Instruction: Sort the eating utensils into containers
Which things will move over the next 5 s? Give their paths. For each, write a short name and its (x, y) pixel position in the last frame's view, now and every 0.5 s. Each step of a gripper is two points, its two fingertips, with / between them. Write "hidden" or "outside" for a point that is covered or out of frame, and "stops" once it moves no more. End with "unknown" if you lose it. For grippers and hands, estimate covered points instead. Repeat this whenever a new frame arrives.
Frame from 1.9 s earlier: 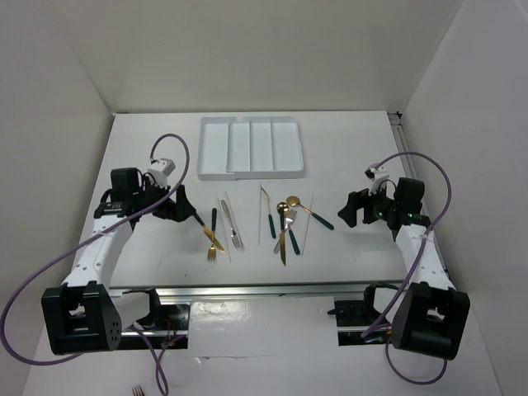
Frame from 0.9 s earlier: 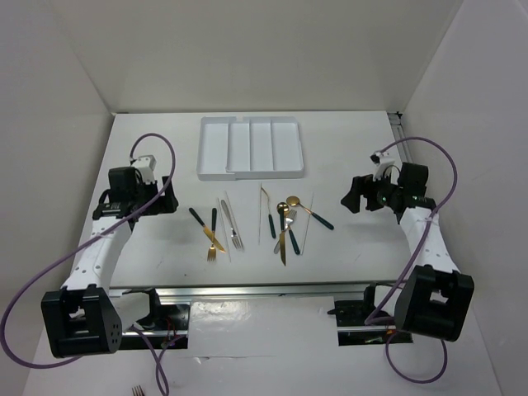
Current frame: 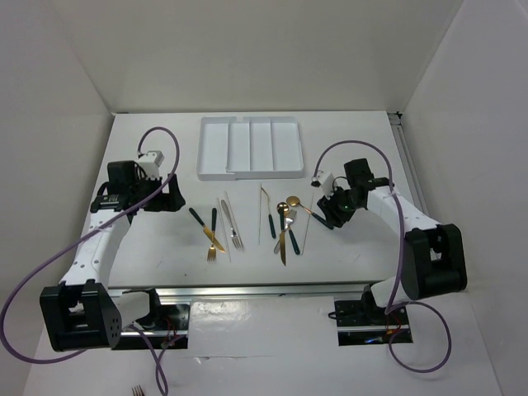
gold spoon with green handle: (310, 213) (310, 213) (310, 210) (309, 204) (295, 193) (250, 144) (257, 141) (258, 142) (259, 148) stops
robot's left gripper: (160, 200)/(184, 201) (161, 202)/(185, 202) (162, 203)/(185, 203) (161, 203)/(185, 203) (145, 202)/(171, 200) (133, 190)/(160, 185) (130, 187)/(158, 183) (133, 188)/(161, 185) (135, 190)/(163, 187) (142, 188)/(169, 187) (152, 195)/(178, 196)
robot's right gripper: (327, 224)/(333, 216) (320, 225)/(326, 218) (318, 222)/(323, 216) (319, 214)/(320, 214) (305, 201)/(306, 199) (252, 155)/(254, 154) (253, 145)/(255, 146) (258, 159)/(260, 159) (260, 157)/(262, 157) (250, 153)/(267, 152) (247, 178)/(257, 166)

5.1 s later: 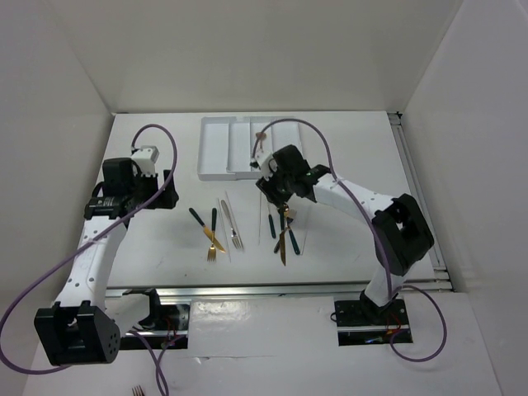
gold spoon with green handle: (289, 228) (289, 228) (289, 228) (289, 228) hidden hidden hidden (263, 161) (262, 143) (261, 124) (259, 137)
gold fork with green handle: (269, 213) (269, 213) (269, 213) (269, 213) (264, 214) (255, 216) (246, 218) stops
gold knife with green handle: (283, 237) (283, 237) (283, 237) (283, 237) (281, 237) (277, 237) (274, 237) stops
white chopstick: (260, 214) (260, 214) (260, 214) (260, 214) (256, 215) (248, 217) (240, 219) stops
robot's left gripper: (151, 195)/(177, 196) (151, 196)/(177, 198) (151, 196)/(177, 198) (150, 197)/(177, 199) (150, 198)/(177, 200) (151, 198)/(177, 200) (152, 199)/(178, 201) (152, 197)/(178, 199) (144, 194)/(171, 195) stops
robot's right gripper: (269, 200)/(276, 191) (289, 226)/(295, 219) (293, 237)/(298, 232) (293, 243)/(298, 238) (291, 240)/(293, 238) (292, 228)/(295, 227) (298, 207)/(300, 206) (283, 182)/(285, 180) (261, 159)/(264, 157) (262, 141)/(265, 141) (257, 153)/(260, 154)

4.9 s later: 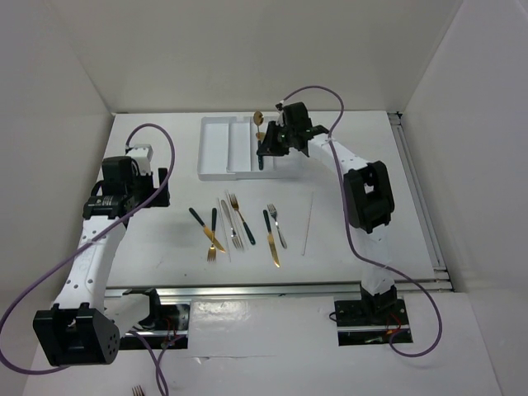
gold fork with green handle: (213, 235) (213, 235) (213, 235) (213, 235) (213, 235) (213, 235) (213, 235) (213, 235) (213, 235) (213, 235) (221, 228)
robot's left gripper: (140, 194)/(168, 195) (140, 195)/(168, 195) (141, 196)/(169, 197) (173, 195)/(191, 212) (190, 205)/(195, 228) (205, 184)/(204, 204) (200, 197)/(195, 218) (200, 208)/(194, 225) (201, 205)/(195, 219) (199, 212)/(196, 219) (199, 215)/(197, 218)
robot's right gripper: (258, 153)/(260, 154) (258, 156)/(260, 156) (256, 153)/(266, 154) (265, 138)/(278, 135) (296, 144)/(309, 141) (309, 148)/(321, 147) (319, 146)/(331, 146) (320, 148)/(332, 149) stops

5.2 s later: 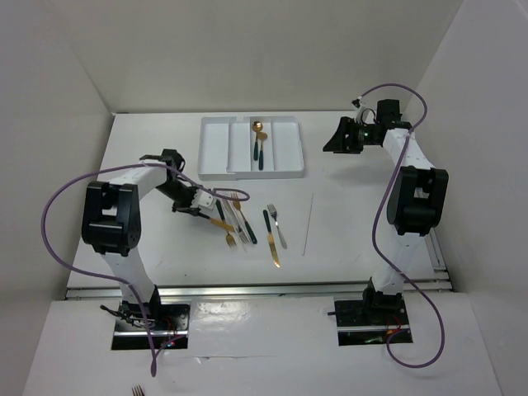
gold knife with green handle: (210, 219) (212, 207) (218, 180) (229, 145) (234, 141) (234, 138) (219, 137) (219, 147) (220, 153) stops
gold fork with green handle: (225, 224) (235, 208) (238, 204) stops
white chopstick: (239, 218) (246, 213) stops
white chopstick: (233, 224) (240, 213) stops
white chopstick: (238, 219) (244, 213) stops
robot's left gripper: (198, 212)/(197, 214) (194, 201)/(193, 204) (196, 182)/(197, 185) (214, 152)/(216, 152) (228, 157)/(230, 156) (232, 148)/(235, 147) (216, 148)/(218, 147) (214, 156)/(216, 155) (212, 158)/(222, 157) (228, 179)/(233, 186) (227, 205)/(230, 218)
robot's right gripper: (324, 149)/(333, 151) (320, 150)/(329, 151) (317, 153)/(326, 154) (317, 153)/(327, 155) (319, 155)/(329, 157) (319, 155)/(330, 157) (319, 155)/(330, 158) (319, 155)/(330, 158) (320, 155)/(330, 158) (318, 157)/(329, 158) (315, 160)/(326, 160)

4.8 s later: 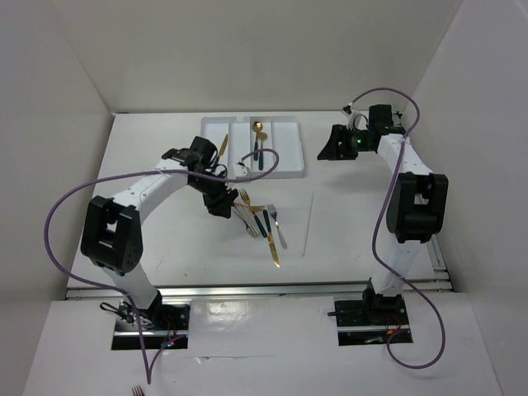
gold fork with green handle: (238, 204) (238, 204) (238, 204) (239, 201) (239, 197) (243, 194) (258, 181) (299, 140) (295, 125) (283, 142) (286, 146)
robot's left gripper: (228, 206)/(231, 217) (223, 197)/(227, 211) (223, 193)/(227, 206) (225, 193)/(228, 205) (225, 199)/(226, 203) (223, 203)/(224, 207) (248, 183)/(249, 187) (289, 151)/(292, 153) (290, 139)/(293, 138) (276, 156)/(279, 155) (282, 157)/(285, 156)
robot's right gripper: (317, 158)/(328, 158) (314, 160)/(324, 159) (314, 160)/(324, 159) (314, 161)/(325, 161) (316, 162)/(327, 162) (316, 161)/(327, 161) (318, 161)/(330, 161) (328, 158)/(342, 157) (341, 153)/(358, 154) (345, 155)/(361, 157) (345, 156)/(361, 159)

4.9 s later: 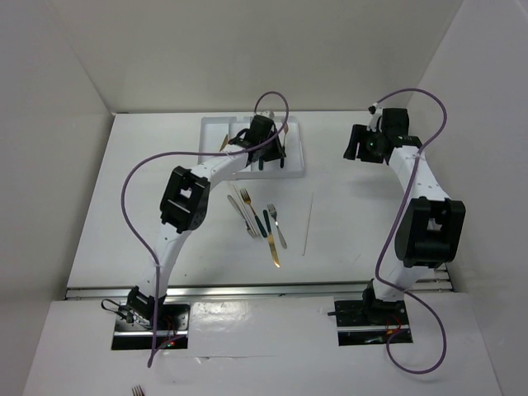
gold fork with green handle: (284, 145) (294, 151) stops
silver fork: (277, 226) (277, 226) (277, 226) (277, 226) (277, 226) (277, 226) (277, 226) (278, 225) (283, 219) (281, 156) (293, 140)
robot's left gripper: (281, 156)/(284, 155) (279, 157)/(292, 155) (246, 141)/(260, 141) (189, 153)/(207, 152) (164, 155)/(183, 152) (161, 155)/(181, 152) (159, 156)/(179, 153) (159, 158)/(178, 155) (160, 162)/(180, 160) (164, 164)/(186, 162) (163, 160)/(186, 157)
robot's right gripper: (345, 156)/(361, 158) (344, 158)/(360, 160) (304, 188)/(316, 184) (283, 226)/(292, 220) (276, 219)/(287, 214) (276, 218)/(286, 213) (271, 219)/(281, 214) (273, 218)/(280, 214) (277, 215)/(277, 215) (273, 150)/(273, 150) (292, 138)/(292, 138)

